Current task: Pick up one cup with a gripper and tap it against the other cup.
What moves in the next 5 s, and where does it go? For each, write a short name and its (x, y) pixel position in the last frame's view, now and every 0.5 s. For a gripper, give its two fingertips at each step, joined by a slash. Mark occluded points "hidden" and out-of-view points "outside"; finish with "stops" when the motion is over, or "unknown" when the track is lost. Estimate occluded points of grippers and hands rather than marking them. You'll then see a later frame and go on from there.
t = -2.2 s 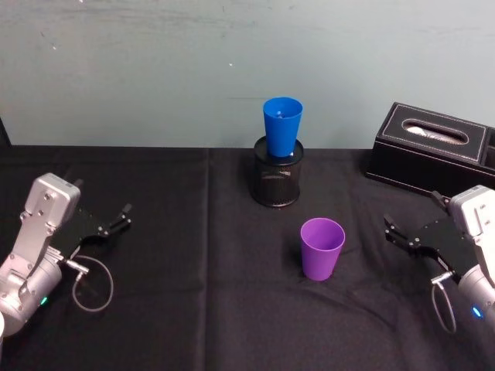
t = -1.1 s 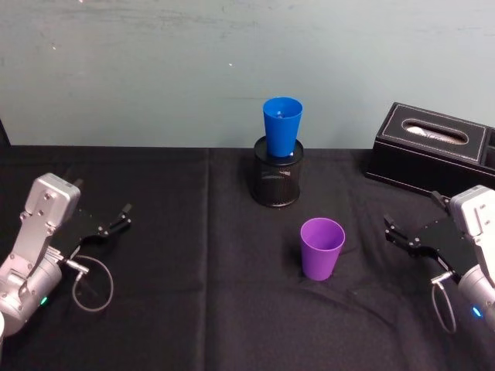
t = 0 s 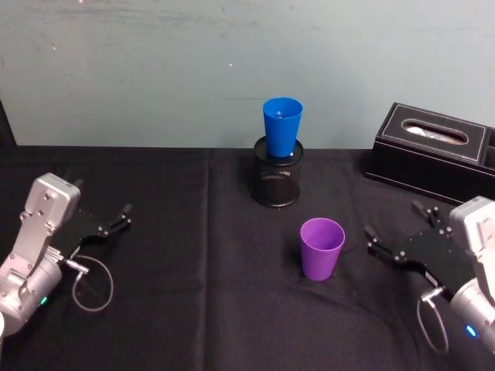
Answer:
robot's right gripper: (368, 234)/(412, 209) (354, 256)/(397, 228) (331, 264)/(373, 236) (315, 263)/(356, 235) (311, 252)/(351, 227) (305, 250)/(345, 225) (298, 249)/(337, 225) (298, 250)/(336, 226) (297, 250)/(335, 226) (297, 250)/(334, 226) (301, 247)/(330, 228)

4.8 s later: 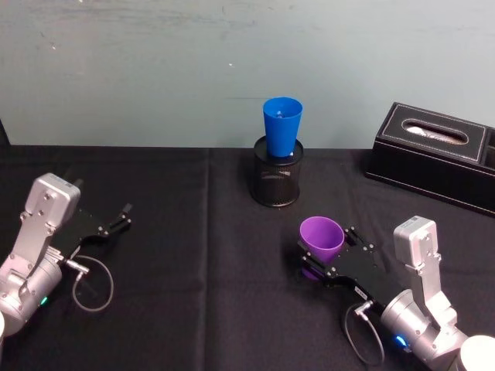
purple plastic cup: (320, 246) (320, 245) (324, 241) (331, 232) (341, 221) (341, 210) (342, 199) (338, 183) (328, 166) (319, 150) (315, 142)
robot's right gripper: (300, 247)/(331, 228) (301, 246)/(329, 229) (305, 243)/(333, 225) (311, 234)/(341, 214) (321, 224)/(352, 206) (319, 209)/(350, 190) (324, 201)/(354, 183) (318, 183)/(347, 165) (312, 165)/(340, 147) (301, 150)/(328, 132) (296, 143)/(323, 124)

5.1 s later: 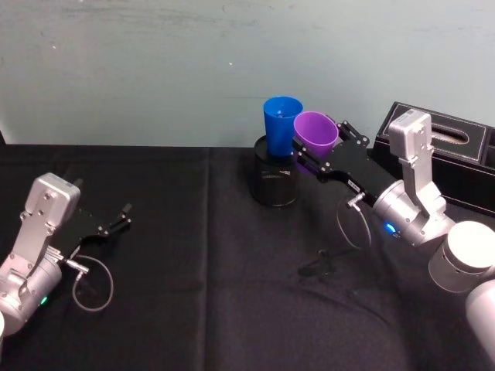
purple plastic cup: (314, 141) (312, 139) (310, 136) (309, 132) (307, 130) (309, 132) (312, 135) (315, 141) (319, 153) (323, 164) (327, 178)
robot's right gripper: (296, 143)/(323, 124) (294, 141)/(321, 121) (292, 137)/(318, 117) (291, 134)/(317, 114) (289, 131)/(314, 111) (288, 131)/(313, 111) (291, 131)/(316, 111) (296, 142)/(322, 122) (298, 152)/(324, 131) (302, 165)/(329, 144) (308, 180)/(335, 159)

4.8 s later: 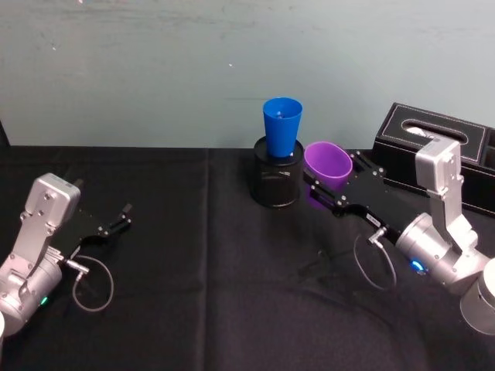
purple plastic cup: (326, 172) (327, 190) (327, 208) (328, 225) (327, 233) (326, 236) (326, 241) (324, 243) stops
robot's right gripper: (307, 175)/(334, 154) (306, 194)/(334, 173) (308, 209)/(336, 190) (308, 227)/(336, 207) (308, 233)/(336, 213) (307, 237)/(335, 217) (306, 243)/(333, 223) (306, 245)/(332, 226) stops

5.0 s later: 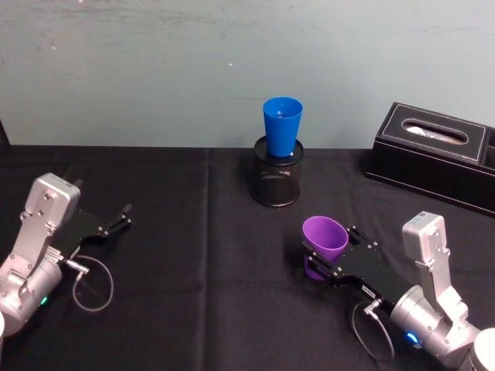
robot's right gripper: (305, 247)/(331, 228) (305, 247)/(331, 228) (305, 247)/(331, 228) (305, 247)/(331, 228) (301, 251)/(337, 225) (301, 251)/(337, 225) (302, 246)/(339, 219) (308, 231)/(348, 204) (344, 214)/(390, 194) (362, 220)/(408, 206) (363, 226)/(408, 212)

